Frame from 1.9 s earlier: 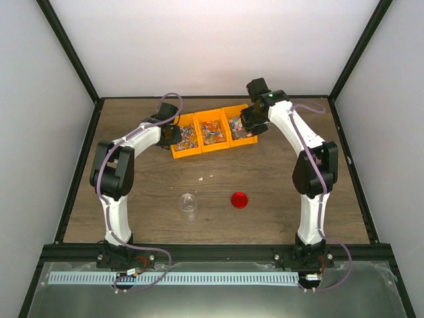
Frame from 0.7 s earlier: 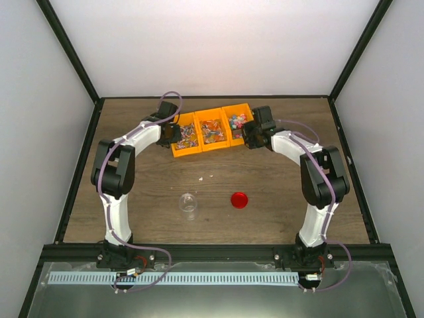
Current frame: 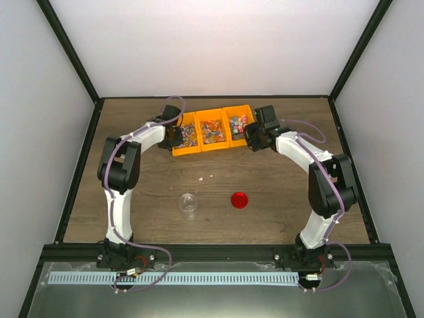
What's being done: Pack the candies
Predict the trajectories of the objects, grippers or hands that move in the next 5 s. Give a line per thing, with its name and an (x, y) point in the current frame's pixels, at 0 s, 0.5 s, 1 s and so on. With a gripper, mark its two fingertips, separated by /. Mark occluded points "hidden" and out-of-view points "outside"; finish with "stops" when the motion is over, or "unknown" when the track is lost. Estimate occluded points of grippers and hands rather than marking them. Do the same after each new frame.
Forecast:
translucent slotted scoop: (241, 135) (239, 133) (238, 130) (237, 128) (237, 127) (236, 123) (235, 119) (234, 115) (231, 114) (229, 121) (227, 128)
colourful star candies: (238, 124) (236, 123) (235, 120) (233, 119) (234, 120) (233, 118) (232, 115) (231, 111) (227, 111) (224, 118) (222, 126)
robot's right gripper: (245, 136)/(246, 138) (242, 133)/(243, 135) (239, 131)/(240, 132) (237, 130)/(237, 132) (239, 134)/(240, 136) (240, 133)/(241, 135) (240, 127)/(241, 129) (241, 125)/(241, 127) (239, 124)/(239, 126) (243, 129)/(243, 130) (243, 136)/(243, 137)

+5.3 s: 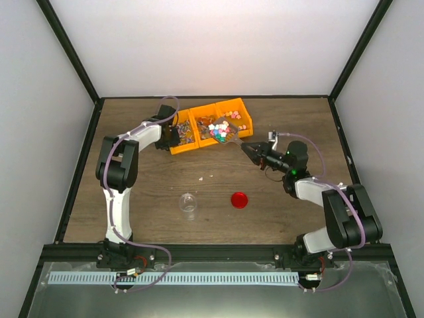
translucent slotted scoop: (226, 133) (224, 132) (223, 133) (225, 127) (233, 117) (243, 109) (243, 110) (246, 111) (250, 113) stops
clear plastic jar: (189, 206) (189, 206) (189, 206) (189, 206) (189, 206) (189, 206) (189, 206) (190, 204) (193, 201) (197, 190) (207, 167)
colourful star candies: (220, 131) (218, 130) (219, 133) (221, 126) (228, 116) (238, 109) (239, 110) (241, 111) (245, 113) stops
robot's left gripper: (169, 145)/(174, 143) (157, 144)/(171, 142) (166, 158)/(181, 158) (173, 174)/(187, 177) (174, 188)/(188, 193) (173, 189)/(186, 194) (172, 193)/(185, 199) (177, 194)/(188, 200) (183, 195)/(189, 198) (189, 180)/(192, 181) (197, 159)/(198, 160)
robot's right gripper: (243, 144)/(243, 146) (243, 144)/(243, 145) (243, 145)/(243, 147) (241, 137)/(241, 138) (249, 130)/(249, 131) (261, 122)/(261, 123) (261, 122)/(261, 123) (264, 124)/(264, 125) (267, 126)/(267, 127) stops

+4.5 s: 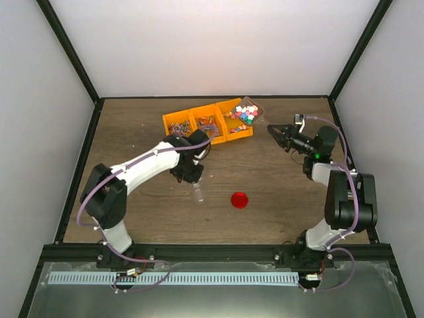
translucent slotted scoop: (251, 113) (251, 113) (252, 109) (252, 111) (249, 116) (241, 127) (233, 139) (227, 144) (225, 144) stops
clear plastic jar: (197, 189) (207, 165) (207, 164) (203, 162) stops
colourful star candies: (246, 113) (246, 113) (247, 109) (246, 111) (245, 116) (237, 127) (228, 139) (222, 145) (220, 146) (214, 150) (209, 155)
robot's left gripper: (189, 179)/(191, 180) (197, 159)/(199, 159) (196, 156)/(201, 158) (194, 149)/(202, 152) (185, 133)/(198, 136) (167, 116)/(179, 114) (166, 120)/(178, 117) (166, 122)/(177, 119) stops
robot's right gripper: (269, 126)/(269, 128) (269, 127)/(269, 128) (270, 122)/(269, 123) (269, 124)/(269, 125) (267, 127)/(267, 129) (257, 137)/(257, 138) (253, 148)/(253, 149) (245, 153)/(246, 153) (241, 152)/(242, 152) stops

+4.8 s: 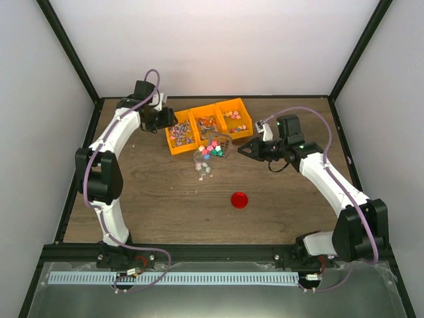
translucent slotted scoop: (223, 144) (222, 144) (222, 144) (220, 142) (217, 146) (217, 146) (216, 146) (215, 145) (213, 134) (210, 123) (211, 115)
colourful star candies: (209, 154) (207, 158) (205, 163) (205, 164) (204, 166) (204, 167) stops
robot's left gripper: (165, 125)/(177, 122) (165, 125)/(177, 122) (165, 125)/(177, 122) (166, 125)/(177, 122) (166, 125)/(177, 122) (166, 126)/(177, 123) (166, 126)/(177, 123) (164, 126)/(178, 123) (158, 129)/(176, 125) stops
robot's right gripper: (239, 150)/(240, 151) (239, 150)/(240, 151) (238, 149)/(239, 150) (236, 148)/(238, 148) (233, 151)/(235, 151) (235, 149)/(236, 149) (233, 150)/(235, 150) (230, 148)/(231, 148) (229, 146)/(230, 146) (225, 122)/(226, 123) (227, 121)/(228, 122)

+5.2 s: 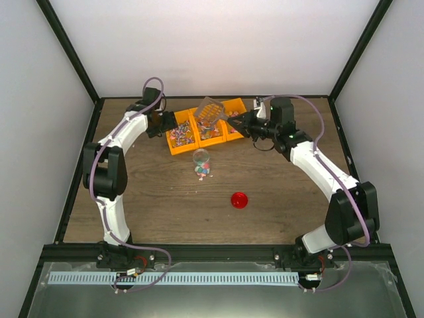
translucent slotted scoop: (213, 113) (214, 117) (215, 120) (209, 117) (203, 112) (203, 112) (203, 112) (204, 112) (205, 111) (203, 112) (200, 115)
robot's left gripper: (159, 131)/(176, 125) (159, 133)/(171, 129) (157, 122)/(175, 115) (182, 106)/(191, 98) (183, 109)/(190, 99) (184, 109)/(189, 97) (186, 106)/(189, 98) (190, 107)/(191, 103) (192, 106)/(192, 106) (189, 104)/(189, 104) (188, 107)/(188, 107)
robot's right gripper: (229, 120)/(230, 121) (231, 130)/(232, 132) (230, 128)/(231, 130) (221, 121)/(221, 122) (220, 123)/(220, 124) (221, 121)/(221, 122) (222, 121)/(223, 122) (222, 122)/(222, 123) (222, 120)/(223, 124) (223, 120)/(226, 125) (222, 125)/(224, 129)

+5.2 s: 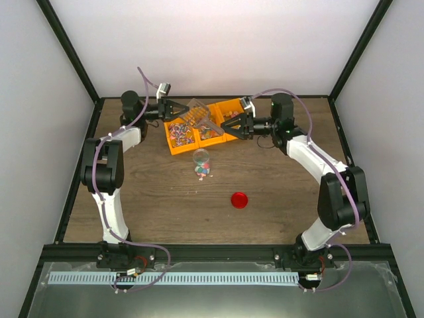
translucent slotted scoop: (199, 116) (199, 115) (199, 115) (199, 115) (198, 114) (206, 117) (213, 121) (212, 126) (211, 132) stops
robot's left gripper: (188, 109)/(188, 109) (189, 109)/(189, 109) (189, 108)/(189, 108) (188, 108)/(188, 108) (187, 108)/(187, 107) (165, 106)/(171, 101) (160, 124)/(177, 119) (156, 128)/(174, 123) (160, 131)/(173, 127) (166, 127)/(168, 126) (167, 125)/(168, 125)
robot's right gripper: (222, 126)/(223, 129) (216, 123)/(218, 126) (213, 127)/(215, 131) (211, 131)/(213, 133) (211, 133)/(211, 134) (215, 129)/(216, 130) (216, 124)/(216, 126) (215, 126)/(216, 128) (215, 131)/(216, 133) (212, 131)/(213, 133) (210, 129)/(210, 131)

